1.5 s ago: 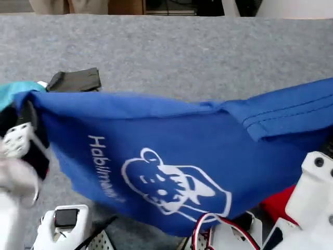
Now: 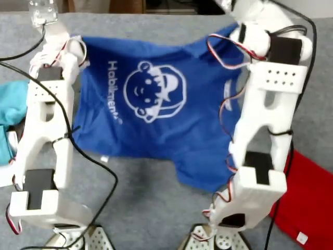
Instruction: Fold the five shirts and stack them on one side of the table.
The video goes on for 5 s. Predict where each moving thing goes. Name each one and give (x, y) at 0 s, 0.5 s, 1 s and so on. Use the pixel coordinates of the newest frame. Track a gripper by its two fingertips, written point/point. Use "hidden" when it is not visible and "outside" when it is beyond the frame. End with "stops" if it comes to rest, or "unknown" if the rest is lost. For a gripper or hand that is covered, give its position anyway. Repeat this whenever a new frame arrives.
blue printed T-shirt: (163, 107) (162, 117) (161, 127) (160, 130) stops
left gripper: (78, 46)/(83, 45) (80, 81)/(86, 80) (83, 117)/(88, 116) (74, 137)/(80, 136) (76, 149)/(82, 148) (74, 146)/(81, 145) (64, 130)/(77, 127) (70, 114)/(85, 109) (78, 104)/(91, 99) (85, 99)/(94, 94) (81, 98)/(89, 93)
right gripper: (234, 37)/(237, 34) (229, 96)/(232, 92) (224, 154)/(226, 150) (218, 178)/(220, 174) (220, 187)/(222, 181) (221, 186)/(225, 178) (228, 179)/(234, 168) (236, 168)/(242, 156) (236, 185)/(240, 174) (230, 141)/(235, 130) (233, 121)/(238, 111)

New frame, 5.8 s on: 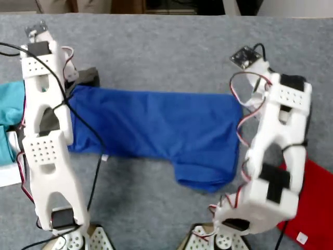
blue printed T-shirt: (159, 129) (159, 129) (159, 129) (159, 129) (159, 129) (159, 129) (158, 128) (158, 127) (156, 125) stops
left gripper: (68, 87)/(76, 82) (68, 86)/(79, 81) (53, 137)/(65, 133) (58, 153)/(69, 147) (60, 159)/(70, 153) stops
right gripper: (248, 109)/(253, 100) (237, 151)/(241, 140) (220, 191)/(220, 178) (209, 187)/(207, 175) (204, 185)/(202, 176) (202, 183)/(201, 177) (203, 170)/(203, 165) (202, 149)/(202, 143) (200, 128)/(199, 122) (199, 112)/(199, 106) (205, 119)/(205, 112)

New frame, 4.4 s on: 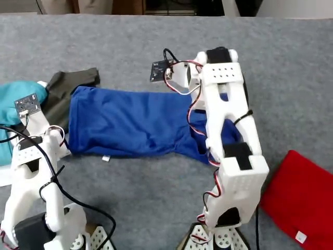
right gripper: (198, 111)/(197, 105) (204, 118)/(204, 111) (210, 124)/(211, 117) (217, 129)/(219, 121) (225, 126)/(227, 120) (214, 126)/(214, 120) (202, 126)/(202, 119) (193, 129)/(192, 122) (188, 136)/(186, 130) (179, 134)/(177, 128) (179, 124)/(178, 117)

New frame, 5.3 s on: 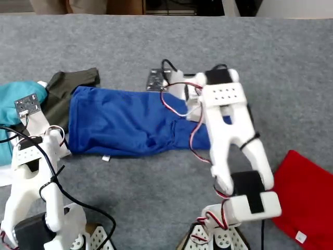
blue printed T-shirt: (154, 121) (154, 121) (154, 121) (156, 120) (158, 119) (159, 119) (159, 119) (159, 119) (161, 119) (174, 118) (178, 118)
left gripper: (60, 159)/(70, 153) (60, 159)/(70, 153) (60, 159)/(70, 153) (60, 159)/(70, 153) (60, 159)/(70, 153) (72, 138)/(84, 131) (77, 134)/(88, 128) (81, 133)/(89, 129) (82, 133)/(88, 130) (73, 130)/(80, 127) (83, 122)/(94, 118)
right gripper: (193, 122)/(192, 116) (207, 117)/(209, 112) (210, 116)/(213, 110) (217, 110)/(221, 105) (233, 100)/(237, 96) (239, 108)/(247, 108) (238, 111)/(246, 112) (236, 112)/(242, 113) (237, 113)/(243, 115) (253, 113)/(259, 115) (257, 113)/(263, 115)

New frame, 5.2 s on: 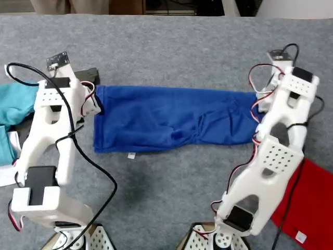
blue printed T-shirt: (178, 118) (177, 118) (179, 117) (185, 115) (206, 116) (213, 115) (220, 114) (224, 114) (227, 116) stops
left gripper: (88, 119)/(101, 113) (97, 120)/(104, 117) (106, 112)/(111, 111) (117, 89)/(122, 89) (182, 99)/(187, 101) (215, 113)/(220, 115) (248, 127)/(252, 129) (255, 129)/(262, 131) (253, 122)/(266, 124) (218, 91)/(231, 91) (164, 89)/(174, 91)
right gripper: (258, 113)/(264, 115) (278, 109)/(287, 112) (295, 107)/(306, 111) (307, 108)/(318, 112) (321, 112)/(330, 117) outside outside outside outside outside (317, 110)/(322, 115)

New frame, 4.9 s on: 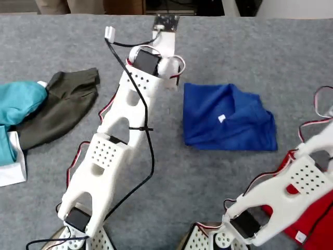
left gripper: (166, 89)/(176, 90) (154, 91)/(164, 93) (130, 98)/(137, 99) (139, 102)/(144, 103) (144, 104)/(149, 105) (145, 105)/(151, 106) (147, 106)/(152, 107) (147, 106)/(152, 107) (147, 106)/(152, 107) (150, 103)/(157, 103) (164, 93)/(173, 90)
right gripper: (329, 117)/(332, 122) (268, 82)/(279, 84) (215, 101)/(225, 96) (231, 102)/(241, 100) (248, 100)/(255, 99) (254, 110)/(259, 111) (250, 126)/(256, 126) (242, 122)/(249, 121) (242, 103)/(248, 101) (272, 85)/(279, 84) (324, 85)/(331, 87)

